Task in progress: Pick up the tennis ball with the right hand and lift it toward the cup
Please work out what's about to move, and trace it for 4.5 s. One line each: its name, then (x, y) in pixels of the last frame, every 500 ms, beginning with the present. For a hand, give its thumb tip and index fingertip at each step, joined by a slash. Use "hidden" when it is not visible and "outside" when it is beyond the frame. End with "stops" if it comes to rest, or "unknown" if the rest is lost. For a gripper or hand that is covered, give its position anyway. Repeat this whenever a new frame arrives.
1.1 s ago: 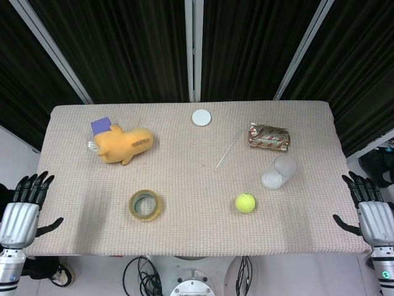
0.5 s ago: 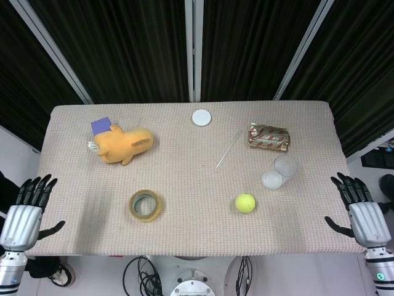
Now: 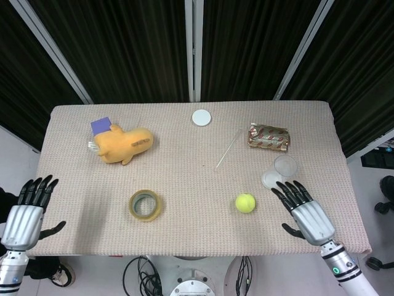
yellow tennis ball: (245, 203) (245, 203) (245, 203) (245, 203) (246, 202) (257, 183) (295, 160) (298, 166) (291, 167) (277, 177)
right robot hand: (283, 224)/(272, 189) (257, 222)/(242, 190) (253, 222)/(237, 192) (250, 219)/(235, 192) (248, 212)/(238, 194) (256, 195)/(249, 175) (291, 173)/(290, 151) (295, 178)/(293, 155) (297, 179)/(296, 150) (315, 184)/(320, 149)

